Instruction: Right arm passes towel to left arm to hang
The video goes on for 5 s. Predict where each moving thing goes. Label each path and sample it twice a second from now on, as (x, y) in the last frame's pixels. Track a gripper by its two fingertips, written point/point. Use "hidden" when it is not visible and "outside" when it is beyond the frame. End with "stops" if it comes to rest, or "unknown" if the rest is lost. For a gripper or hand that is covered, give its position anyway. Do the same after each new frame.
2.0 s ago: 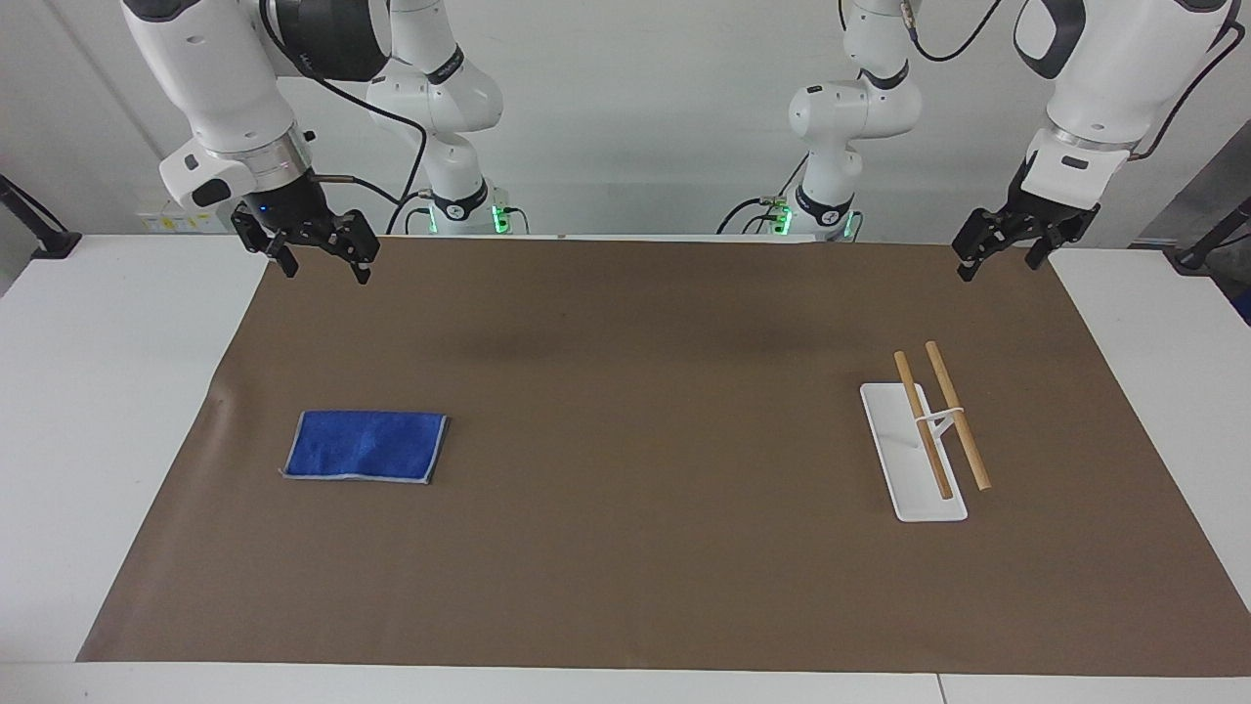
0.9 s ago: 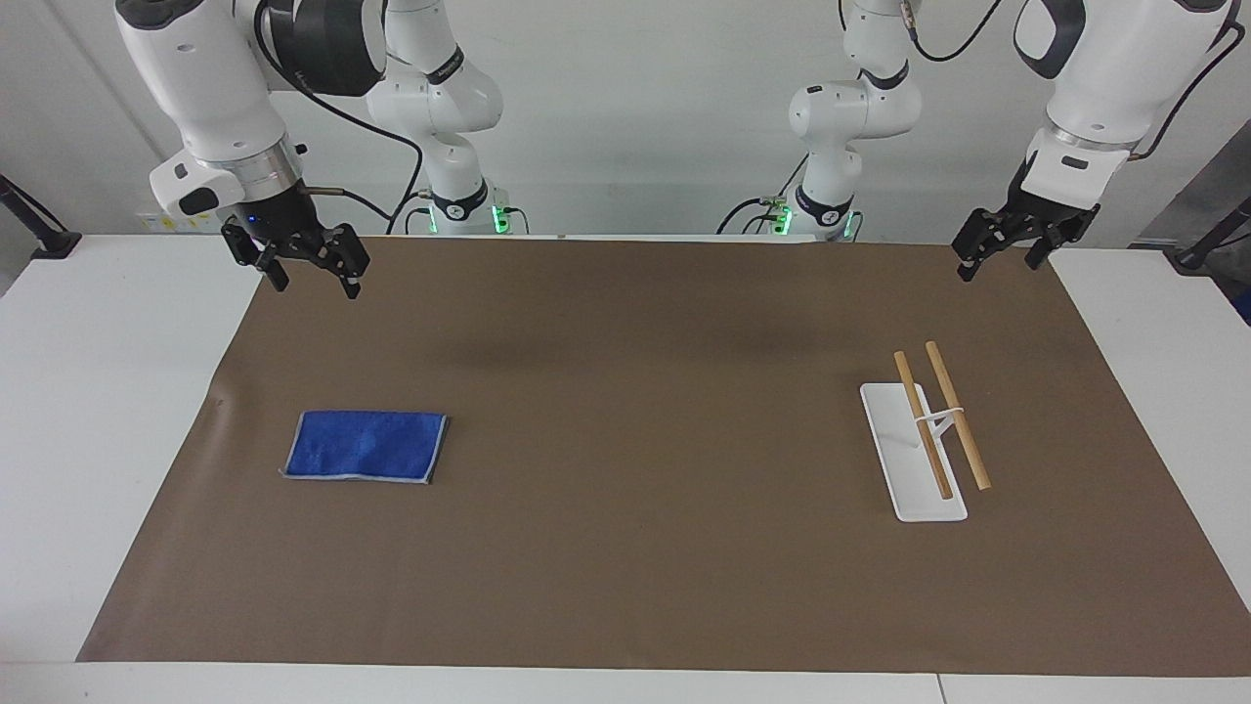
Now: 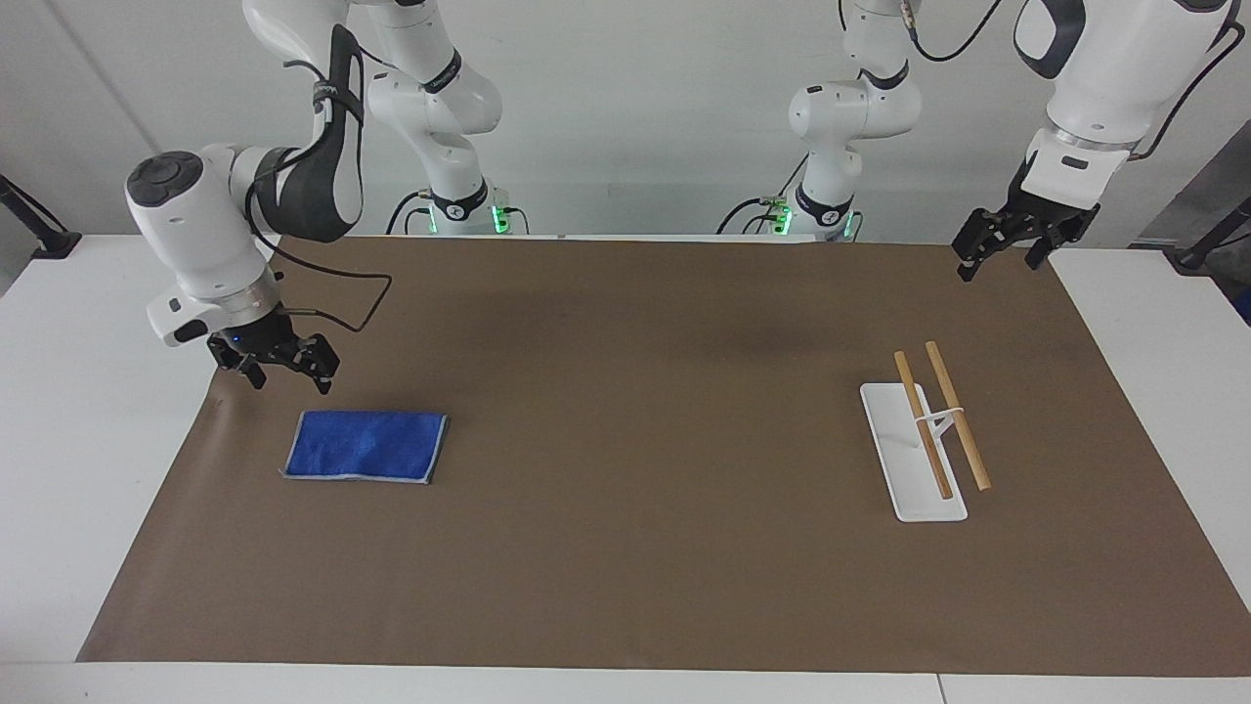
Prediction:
blue towel: (366, 446) (366, 446) (366, 446) (364, 448) (364, 450) (387, 452) (459, 435) (549, 400) (611, 370) (668, 339) (703, 344)
robot's left gripper: (968, 275)/(1031, 263) (968, 275)/(1031, 263) (968, 275)/(1031, 263) (968, 275)/(1031, 263) (968, 275)/(1031, 263) (968, 275)/(1031, 263) (968, 275)/(1031, 263) (968, 275)/(1031, 263) (949, 274)/(1012, 264) (892, 274)/(947, 274) (845, 295)/(871, 283)
robot's right gripper: (264, 385)/(324, 390) (279, 433)/(336, 438) (291, 452)/(345, 457) (303, 456)/(334, 459) (315, 458)/(321, 459) (351, 442)/(354, 442) (447, 418)/(449, 419) (549, 387)/(551, 388) (606, 358)/(608, 359) (655, 330)/(657, 332) (687, 335)/(688, 336)

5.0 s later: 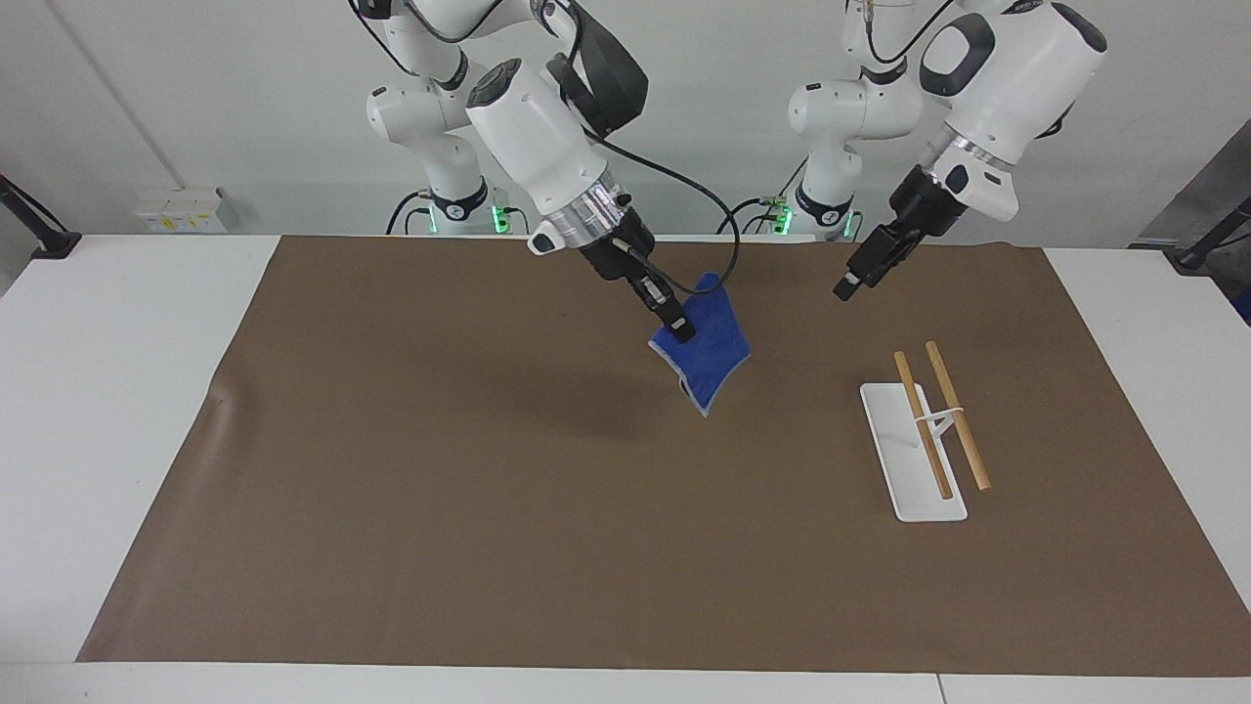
robot's left gripper: (844, 296)/(868, 283) (800, 330)/(794, 303) (775, 357)/(756, 324) (760, 377)/(736, 342) (765, 378)/(741, 339) (767, 371)/(746, 330) (760, 369)/(731, 329) (786, 384)/(746, 349) (786, 388)/(749, 355) (768, 386)/(747, 361) (758, 380)/(752, 374)

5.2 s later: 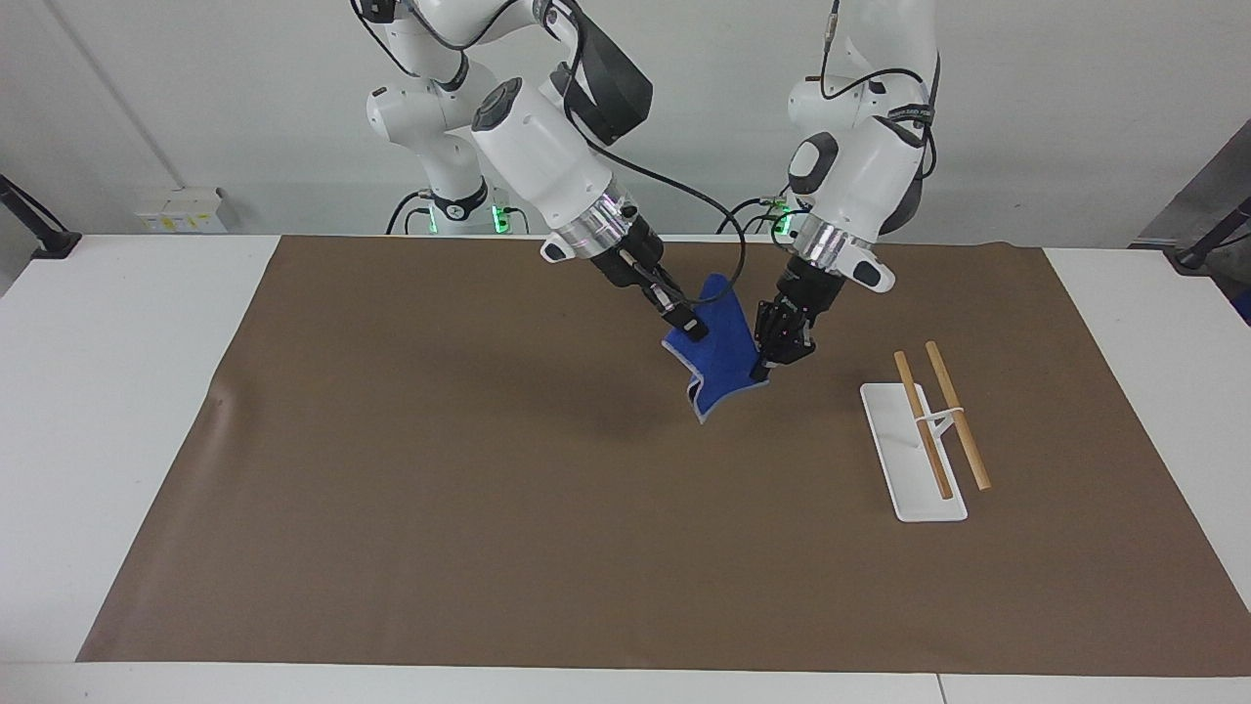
blue towel: (715, 350) (723, 375) (781, 410) (896, 417) (933, 390) (948, 394) (941, 400) (940, 407) (938, 410) (936, 411) (925, 413)
robot's left gripper: (757, 378)/(756, 377) (757, 378)/(757, 378) (802, 392)/(801, 391) (939, 396)/(939, 395) (992, 372)/(992, 372) (1024, 369)/(1024, 369) (1022, 391)/(1021, 390) (1020, 425)/(1019, 424) (1020, 436)/(1019, 435) (1023, 441)/(1021, 436) (1044, 440)/(1038, 419)
robot's right gripper: (700, 334)/(701, 336) (690, 320)/(705, 344) (652, 324)/(681, 353) (556, 328)/(596, 353) (448, 332)/(499, 351) (374, 329)/(435, 346) (349, 313)/(413, 328) (334, 286)/(401, 297) (326, 290)/(394, 299) stops

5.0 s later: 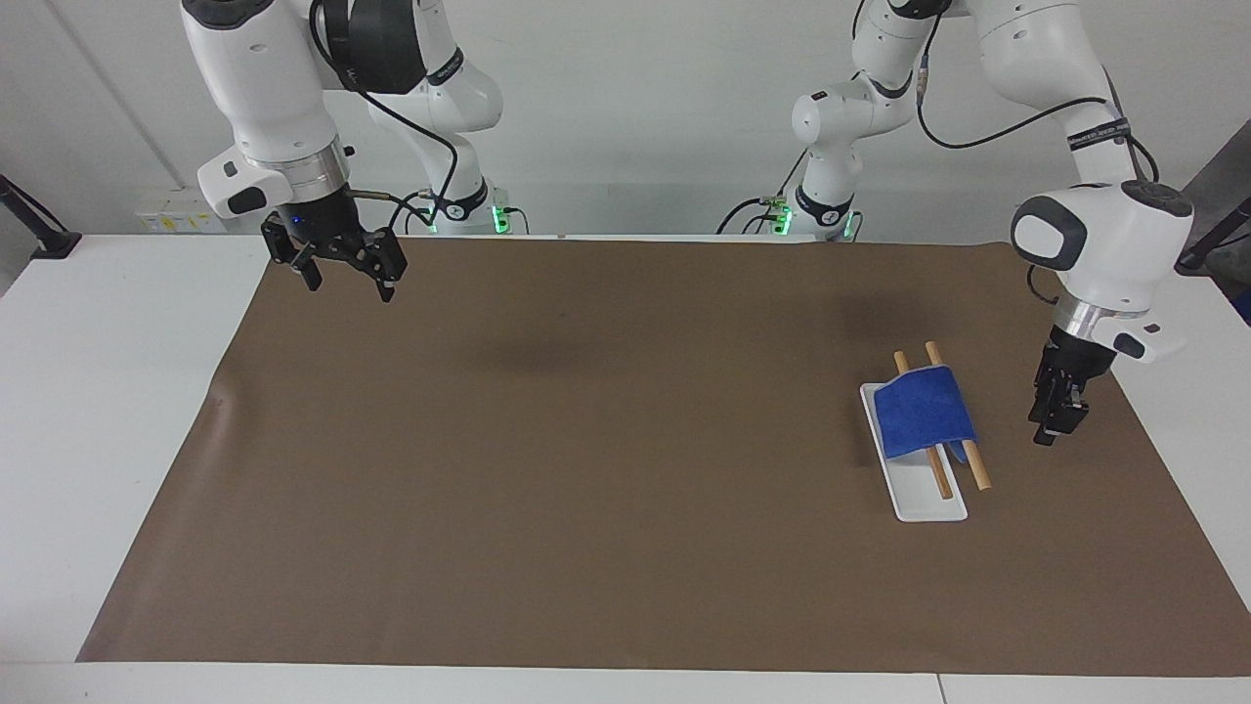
robot's left gripper: (1044, 439)/(1038, 419) (1077, 422)/(1077, 399) (1045, 372)/(1059, 352) (933, 315)/(964, 303) (931, 293)/(966, 286) (1002, 296)/(1042, 291) (979, 288)/(1047, 280) (985, 288)/(1053, 279) (985, 288)/(1053, 279) (984, 288)/(1053, 280) (997, 285)/(1064, 274)

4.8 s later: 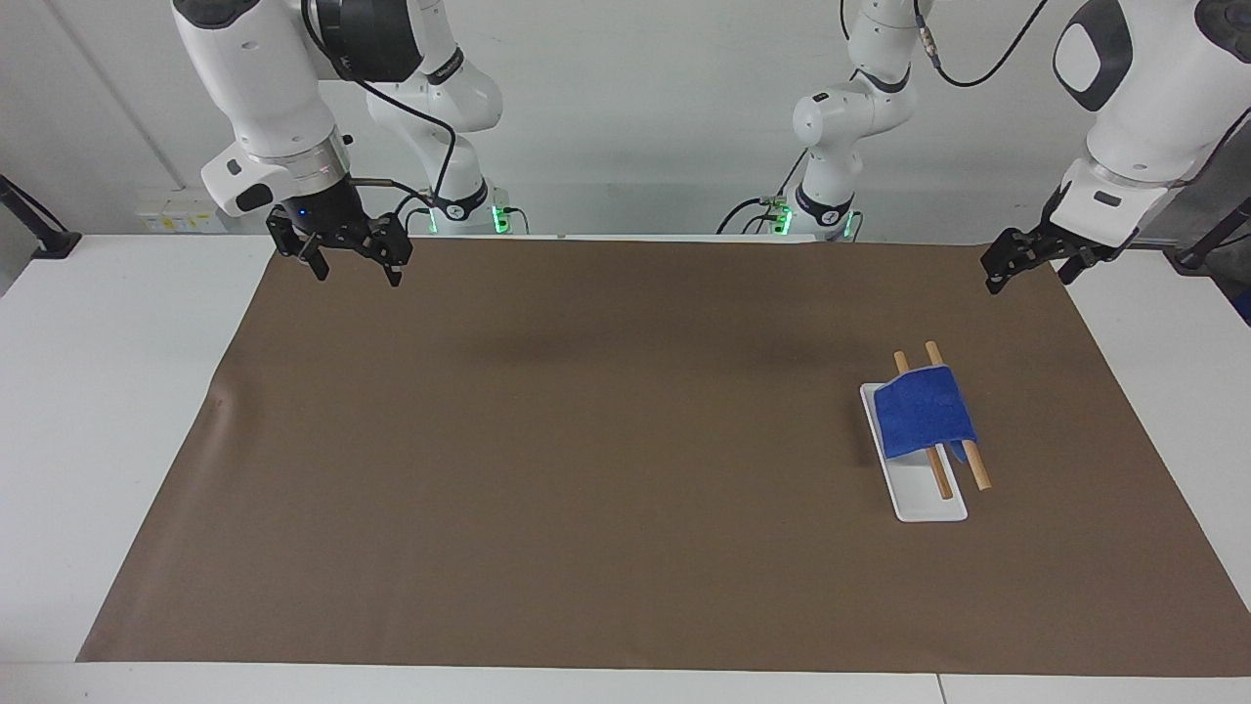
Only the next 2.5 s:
robot's left gripper: (995, 287)/(1062, 277) (990, 284)/(1058, 274) (974, 285)/(1043, 276) (973, 282)/(1041, 274) (963, 280)/(1028, 275) (965, 280)/(1030, 275)

